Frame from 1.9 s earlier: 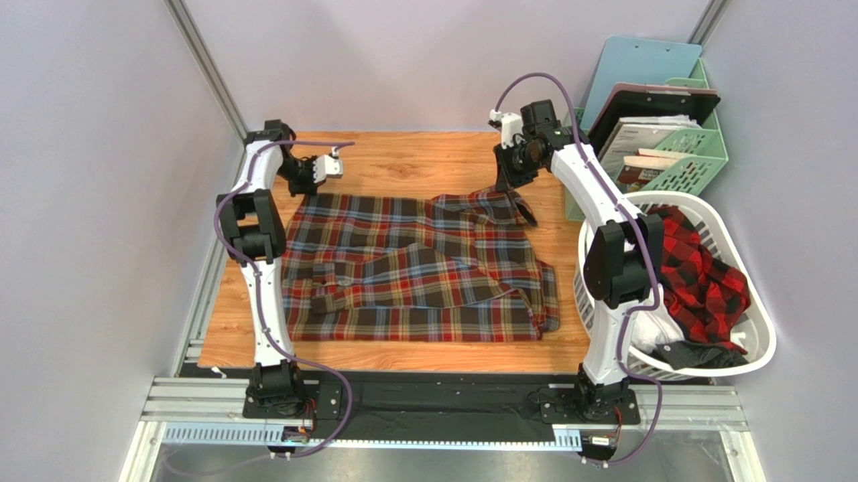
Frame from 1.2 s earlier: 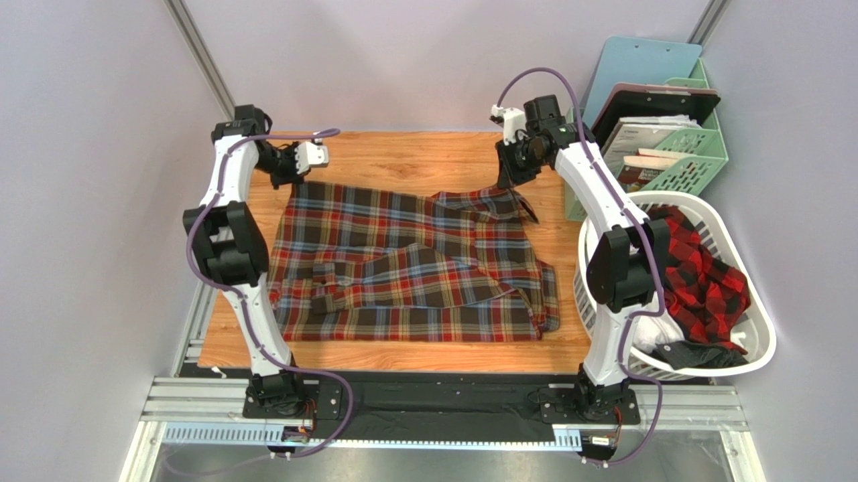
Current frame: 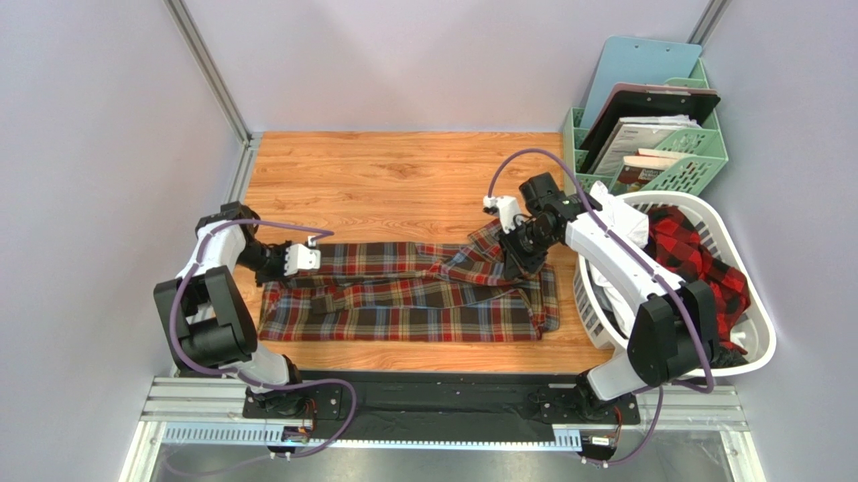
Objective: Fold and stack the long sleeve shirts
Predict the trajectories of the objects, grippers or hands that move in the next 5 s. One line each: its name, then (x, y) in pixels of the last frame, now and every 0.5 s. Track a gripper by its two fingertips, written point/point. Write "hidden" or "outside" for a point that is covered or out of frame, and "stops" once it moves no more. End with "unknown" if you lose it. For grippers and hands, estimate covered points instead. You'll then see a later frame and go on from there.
robot's left gripper: (290, 281)/(290, 281) (285, 264)/(285, 264) (283, 270)/(283, 270) (284, 217)/(291, 251) (290, 205)/(304, 239) (292, 211)/(305, 245) (285, 186)/(310, 221) (377, 233)/(382, 281) (428, 245)/(423, 283) (441, 262)/(436, 288) (424, 294)/(424, 294)
robot's right gripper: (507, 278)/(507, 278) (505, 281)/(505, 281) (503, 300)/(505, 298) (506, 244)/(524, 230) (489, 251)/(507, 231) (502, 251)/(502, 251) (486, 210)/(486, 210) (465, 245)/(465, 245) (458, 276)/(458, 276) (456, 287)/(456, 287) (458, 295)/(459, 271)

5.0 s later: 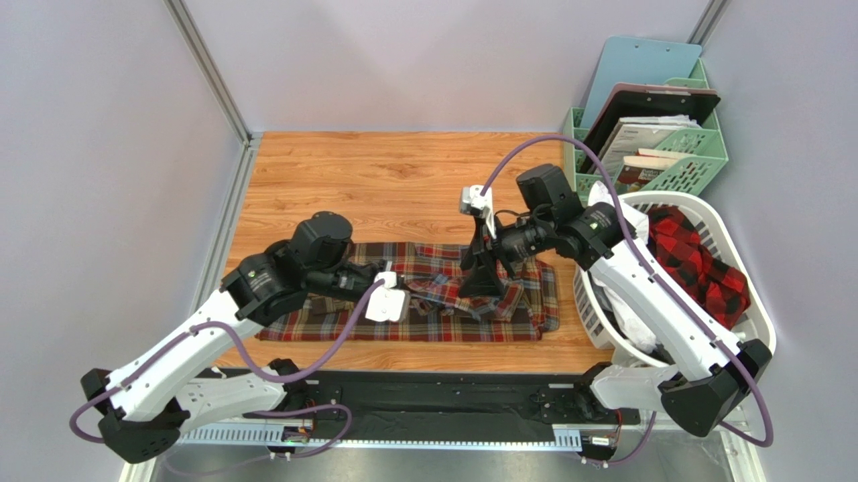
brown plaid long sleeve shirt: (412, 292) (413, 296) (412, 295) (412, 293) (411, 292) (410, 291) (410, 291) (410, 292) (410, 292) (404, 280) (394, 259)
robot's left gripper: (422, 296)/(422, 296) (421, 351)/(421, 351) (450, 340)/(450, 340) (456, 334)/(456, 334) (405, 275)/(405, 275) (345, 249)/(345, 249) (326, 261)/(326, 261) (294, 258)/(312, 272) (324, 245)/(333, 258) (300, 265)/(309, 276) (307, 251)/(313, 264)
robot's right gripper: (459, 293)/(461, 268) (464, 247)/(472, 237) (456, 262)/(459, 259) (450, 292)/(452, 290) (459, 293)/(465, 290) (478, 282)/(487, 278) (482, 282)/(491, 278) (488, 276)/(495, 271) (477, 284)/(482, 280) (484, 276)/(488, 273) (479, 188)/(484, 183)

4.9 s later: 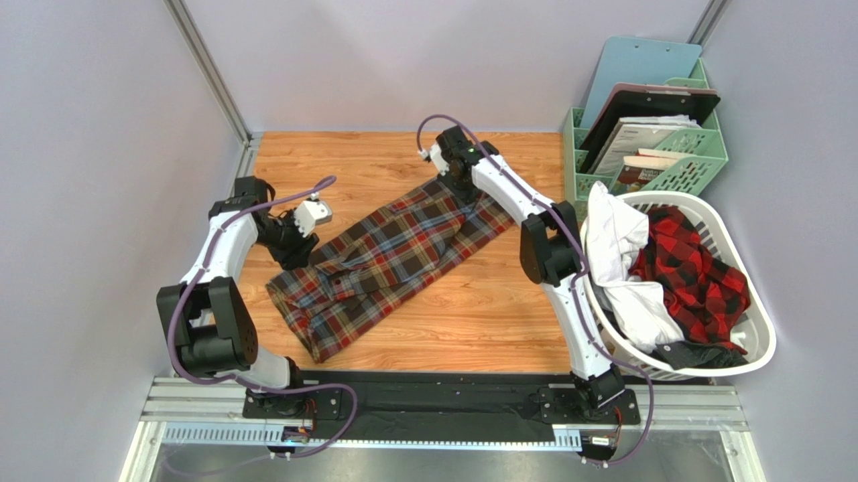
brown plaid long sleeve shirt: (393, 261) (399, 254) (409, 266) (413, 269) (416, 265) (434, 254) (452, 243) (458, 251) (447, 262) (438, 252) (436, 246)
robot's left gripper: (300, 251)/(308, 265) (324, 278)/(325, 285) (356, 304)/(355, 307) (415, 304)/(415, 306) (347, 252)/(351, 262) (369, 290)/(370, 299) (401, 286)/(401, 292) (411, 310)/(411, 311) (409, 350)/(409, 350) (393, 321)/(394, 324) (389, 281)/(387, 323)
robot's right gripper: (471, 200)/(474, 196) (483, 182)/(489, 178) (502, 205)/(508, 203) (496, 219)/(500, 218) (455, 262)/(458, 261) (478, 235)/(481, 234) (496, 222)/(499, 220) (486, 226)/(490, 224) (470, 255)/(473, 252) (460, 235)/(467, 231) (477, 218)/(499, 185)

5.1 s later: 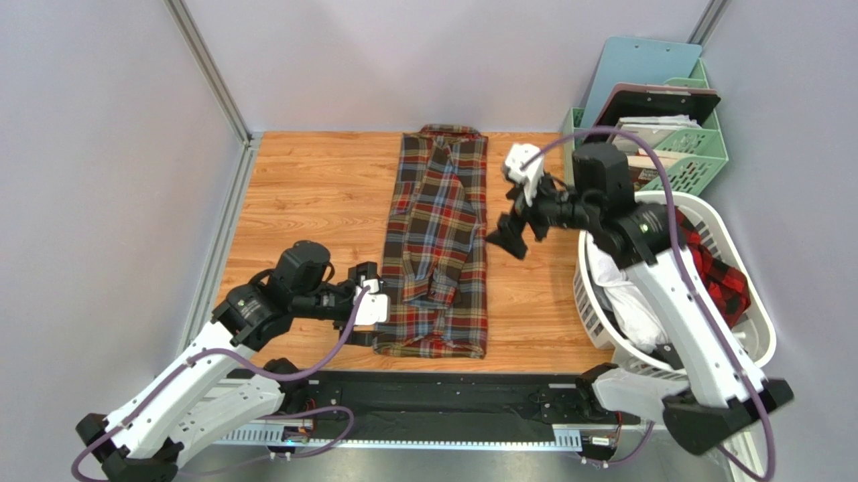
brown plaid long sleeve shirt: (436, 246) (436, 246) (436, 246) (437, 248) (438, 267) (441, 240) (441, 226) stops
robot's left gripper: (389, 287)/(386, 329) (379, 329)/(364, 362) (390, 332)/(375, 355) (388, 342)/(388, 342) (384, 364)/(384, 364) (402, 281)/(402, 281) (406, 225)/(406, 225) (382, 184)/(388, 194) (413, 238)/(419, 243) (396, 281)/(404, 278) (421, 298)/(429, 292)
robot's right gripper: (484, 237)/(503, 198) (502, 369)/(492, 342) (485, 351)/(478, 336) (474, 345)/(474, 345) (484, 363)/(484, 363) (479, 284)/(479, 284) (478, 229)/(478, 229) (485, 210)/(494, 192) (459, 250)/(465, 247) (463, 280)/(474, 282) (442, 295)/(451, 300)

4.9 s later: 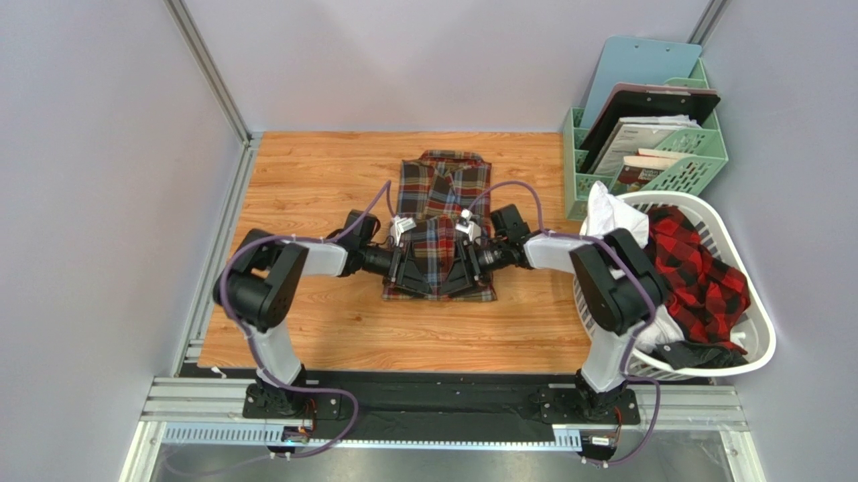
brown plaid long sleeve shirt: (441, 228) (441, 229) (441, 229) (439, 247) (438, 249) (439, 251) (446, 270) (446, 282) (454, 281) (449, 276) (448, 277)
robot's left gripper: (425, 295)/(432, 291) (409, 287)/(417, 281) (420, 234)/(429, 226) (399, 256)/(409, 250) (404, 304)/(405, 327) (413, 309)/(410, 328) (423, 322)/(423, 322) (414, 297)/(414, 297) (437, 273)/(437, 273) (428, 280)/(429, 283) (396, 255)/(402, 263)
robot's right gripper: (440, 292)/(448, 295) (456, 289)/(464, 295) (451, 228)/(456, 232) (454, 252)/(459, 256) (435, 237)/(438, 237) (431, 258)/(434, 257) (434, 291)/(436, 290) (439, 318)/(442, 316) (471, 243)/(479, 241) (490, 260)/(503, 258) (488, 273)/(504, 268)

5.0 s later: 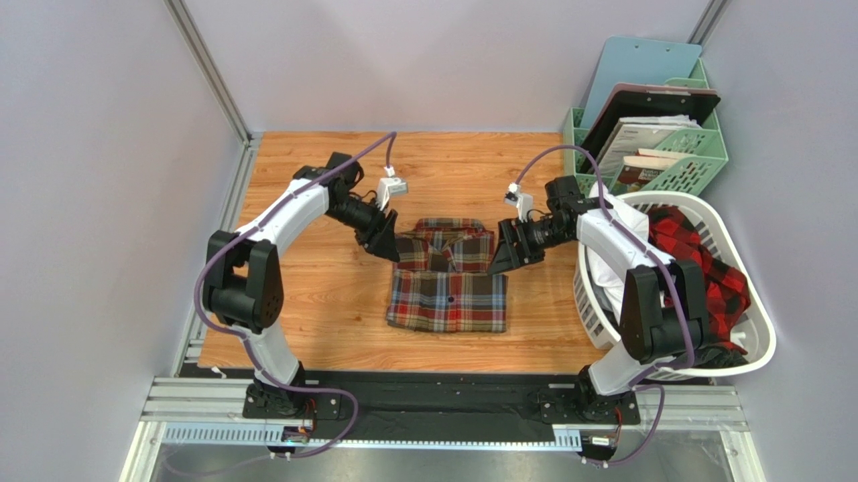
brown plaid long sleeve shirt: (448, 277) (448, 277) (448, 278) (446, 282) (442, 278) (442, 269) (433, 308) (430, 288) (430, 304) (432, 322) (432, 323)
robot's left gripper: (396, 253)/(402, 261) (398, 266)/(407, 271) (402, 274)/(408, 276) (399, 289)/(399, 289) (392, 281)/(392, 281) (398, 238)/(398, 238) (388, 276)/(388, 276) (388, 248)/(388, 248) (384, 267)/(384, 267) (384, 249)/(388, 263) (433, 270)/(428, 286)
robot's right gripper: (488, 272)/(504, 268) (486, 279)/(499, 273) (486, 280)/(491, 277) (490, 291)/(490, 291) (487, 279)/(487, 279) (479, 233)/(479, 233) (475, 282)/(475, 282) (470, 252)/(470, 252) (471, 275)/(472, 275) (475, 246)/(480, 245) (443, 272)/(445, 272)

